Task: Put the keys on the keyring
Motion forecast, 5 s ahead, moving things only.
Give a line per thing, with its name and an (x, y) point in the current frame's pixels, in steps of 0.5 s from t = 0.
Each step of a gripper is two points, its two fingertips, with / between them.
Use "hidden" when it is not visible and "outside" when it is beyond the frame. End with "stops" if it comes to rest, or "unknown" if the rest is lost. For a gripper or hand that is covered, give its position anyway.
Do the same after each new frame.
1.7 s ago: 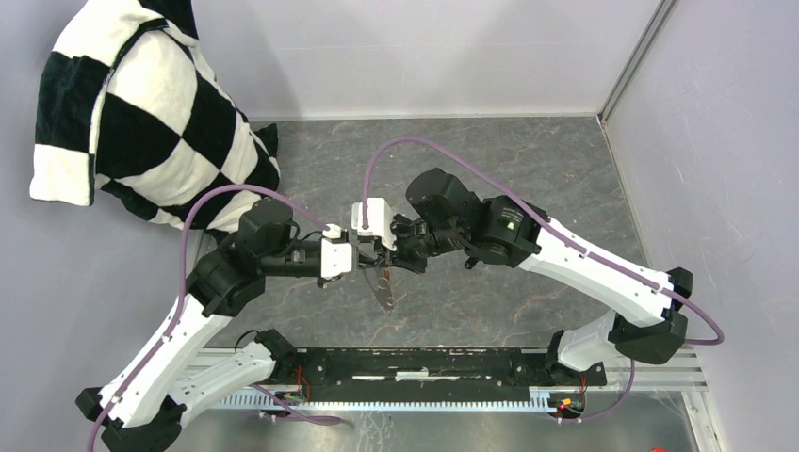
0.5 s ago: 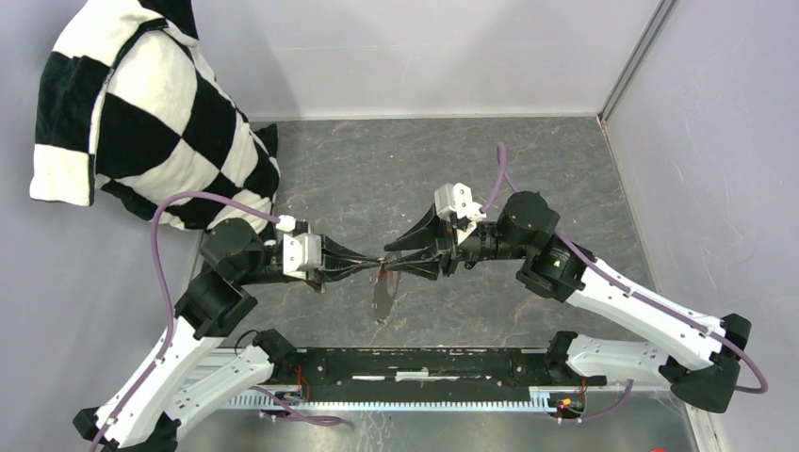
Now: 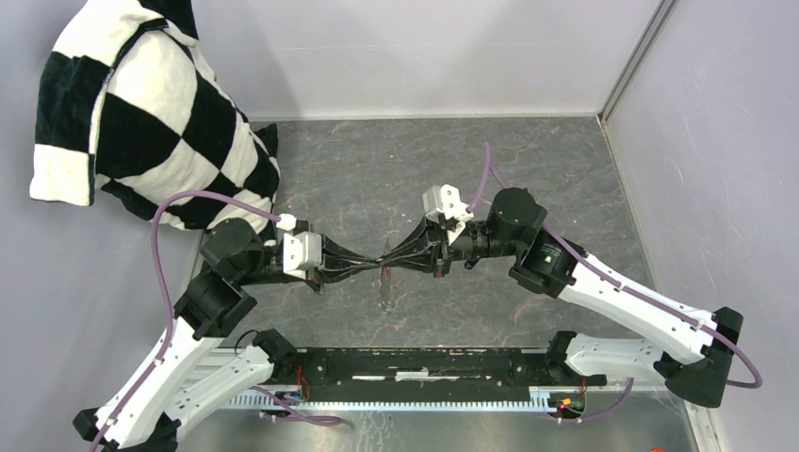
flat metal keyring plate: (386, 276) (383, 281) (383, 283) (387, 281) (389, 282) (390, 273) (385, 264) (382, 253) (388, 273) stops
red-headed key: (387, 275) (392, 275) (394, 275) (390, 275) (391, 266) (397, 251) (392, 249) (393, 246) (393, 257) (391, 264) (393, 270)
robot's left gripper: (381, 263)/(381, 263) (380, 256)/(380, 269) (380, 264)/(380, 267) (379, 266)/(379, 266) (379, 260)/(379, 260) (384, 242)/(384, 242) (382, 244)/(382, 244) (382, 244)/(382, 244) (382, 246)/(382, 246) (384, 256)/(384, 256) (383, 260)/(383, 260)
robot's right gripper: (380, 259)/(380, 259) (383, 256)/(383, 256) (381, 265)/(381, 265) (381, 266)/(381, 266) (399, 256)/(403, 234) (394, 262)/(400, 235) (393, 250)/(397, 237) (395, 247)/(395, 247) (394, 262)/(394, 261) (399, 256)/(401, 237) (389, 255)/(389, 255)

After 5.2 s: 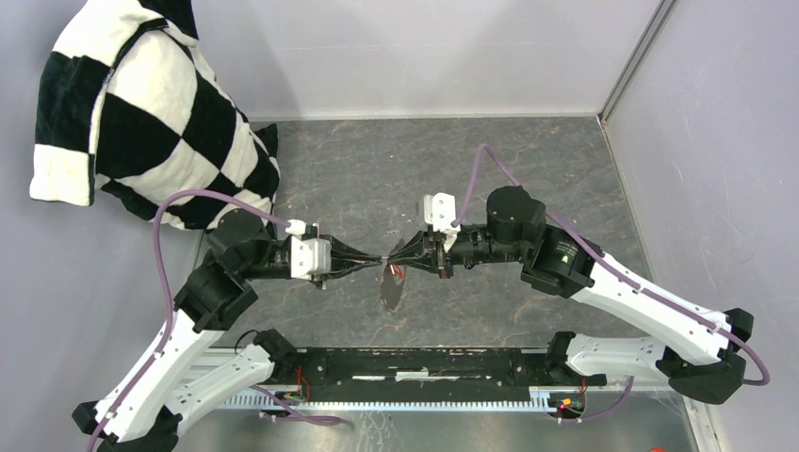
flat metal keyring plate: (393, 276) (390, 256) (387, 247) (389, 233) (388, 220) (397, 268) (394, 275) (402, 274) (406, 276) (404, 289) (401, 296)
red-headed key: (396, 271) (395, 255) (390, 233) (383, 229) (382, 247) hidden (367, 333) (384, 322) (407, 313) (411, 321) (411, 326)
robot's left gripper: (382, 259)/(382, 259) (378, 238)/(382, 283) (381, 243)/(390, 283) (390, 242)/(390, 242) (375, 226)/(375, 226) (380, 248)/(380, 248) (376, 252)/(376, 252) (375, 259)/(372, 261) (366, 254)/(357, 290) (390, 244)/(389, 283) (392, 278)/(392, 278)
robot's right gripper: (389, 258)/(389, 258) (393, 244)/(393, 244) (388, 215)/(388, 215) (386, 213)/(386, 213) (411, 237)/(425, 208) (426, 234)/(449, 216) (408, 247)/(418, 241) (408, 241)/(408, 241) (415, 250)/(415, 250) (395, 270)/(395, 270) (392, 276)/(392, 276)

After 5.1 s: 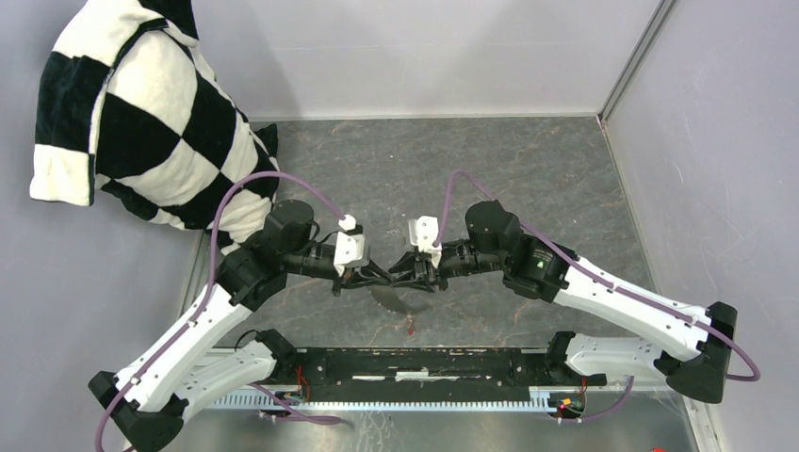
flat metal keyring plate: (399, 297) (382, 303) (376, 293) (378, 289) (392, 296) (395, 289) (374, 276) (370, 252) (373, 242) stops
red-headed key: (412, 326) (406, 315) (385, 312) (385, 310) (414, 312) (410, 309) (380, 280) (390, 241) (390, 232) stops
robot's left gripper: (390, 281)/(390, 281) (373, 298)/(373, 298) (365, 300)/(365, 300) (369, 294)/(369, 294) (382, 288)/(382, 288) (384, 279)/(384, 279) (366, 275)/(366, 275) (361, 271)/(361, 271) (363, 264)/(363, 264) stops
robot's right gripper: (390, 283)/(389, 273) (395, 298)/(390, 278) (387, 302)/(382, 284) (395, 293)/(391, 272) (417, 273)/(416, 242) (411, 279)/(409, 252) (389, 273)/(391, 246) (385, 277)/(390, 254) (399, 270)/(414, 234) (382, 275)/(389, 248) (381, 278)/(388, 252)

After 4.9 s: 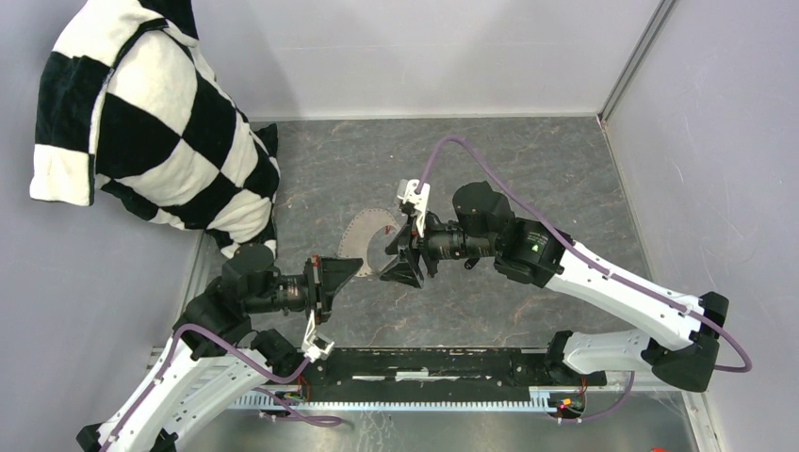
flat metal keyring plate: (372, 242) (370, 249) (370, 252) (367, 245) (372, 235) (375, 227) (375, 227) (373, 239) (383, 252) (385, 262) (385, 230)
red-headed key: (388, 231) (386, 238) (384, 241) (379, 236) (373, 229) (371, 223) (373, 220) (382, 229) (394, 246) (396, 271) (399, 251)
robot's left gripper: (362, 264)/(362, 264) (359, 270)/(359, 270) (359, 272)/(359, 272) (358, 264)/(358, 264) (360, 243)/(360, 243) (359, 233)/(359, 233) (360, 231)/(360, 231) (361, 254)/(361, 254) (367, 255)/(367, 255) (370, 260)/(370, 260) (365, 228)/(365, 228)
robot's right gripper: (380, 275)/(386, 251) (388, 278)/(399, 245) (390, 270)/(401, 235) (400, 264)/(412, 231) (407, 275)/(418, 250) (390, 266)/(399, 249) (371, 257)/(378, 241) (379, 266)/(381, 236) (379, 272)/(378, 242) (383, 269)/(383, 238) (382, 260)/(387, 233)

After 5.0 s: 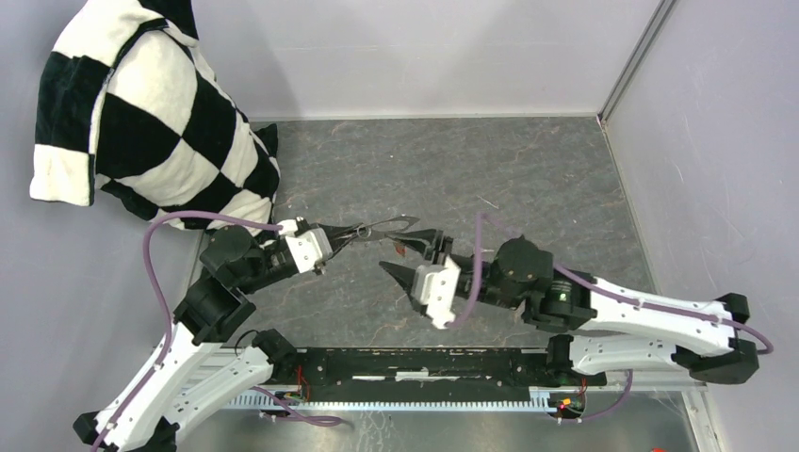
flat metal keyring plate: (385, 227) (385, 227) (385, 233) (386, 238) (387, 238) (388, 241) (388, 243) (388, 245) (378, 257) (391, 239) (399, 232)
red-headed key: (399, 248) (399, 292) (393, 291) (390, 289) (403, 288) (395, 292) (391, 290) (388, 286) hidden (446, 216) (432, 235)
robot's left gripper: (366, 227)/(366, 227) (365, 227)/(365, 227) (365, 232)/(365, 232) (366, 238)/(366, 238) (366, 238)/(366, 238) (366, 240)/(366, 240) (366, 242)/(366, 242) (368, 243)/(368, 243) (366, 244)/(366, 244) (359, 239)/(363, 268) (356, 238)/(359, 254)
robot's right gripper: (379, 261)/(384, 234) (362, 256)/(366, 240) (361, 255)/(362, 245) (362, 253)/(363, 246) (371, 258)/(373, 247) (366, 249)/(368, 239) (364, 245)/(365, 241) (360, 243)/(360, 243) (364, 241)/(364, 241) (394, 211)/(394, 211) (375, 245)/(375, 245)

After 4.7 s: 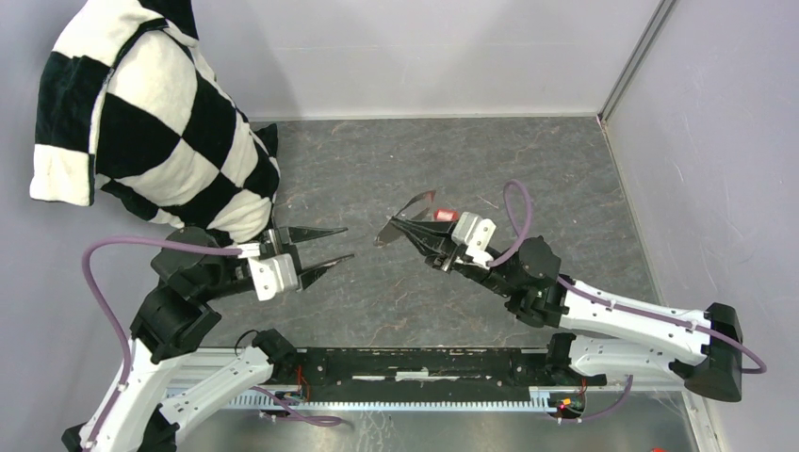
flat metal keyring plate: (406, 218) (393, 244) (380, 269) (373, 285) (374, 282) (370, 271) (371, 275) (376, 278) (378, 275) (379, 275) (385, 279)
red-headed key: (446, 216) (419, 252) (393, 288) (380, 315) (387, 307) (374, 292) (378, 306) hidden hidden hidden (438, 282)
robot's left gripper: (349, 230)/(355, 252) (361, 254)/(362, 269) (362, 259)/(363, 271) (364, 265)/(364, 265) (363, 269)/(363, 269) (367, 260)/(367, 260) (368, 253)/(368, 253) (368, 266)/(368, 266) (367, 264)/(367, 264) (366, 263)/(366, 263) (363, 252)/(365, 269)
robot's right gripper: (390, 219)/(390, 219) (373, 252)/(373, 252) (367, 260)/(367, 260) (363, 262)/(363, 262) (376, 263)/(376, 239) (390, 260)/(394, 227) (379, 250)/(382, 235) (369, 263)/(369, 247) (367, 259)/(367, 255) (366, 257)/(366, 257) (382, 261)/(382, 261)

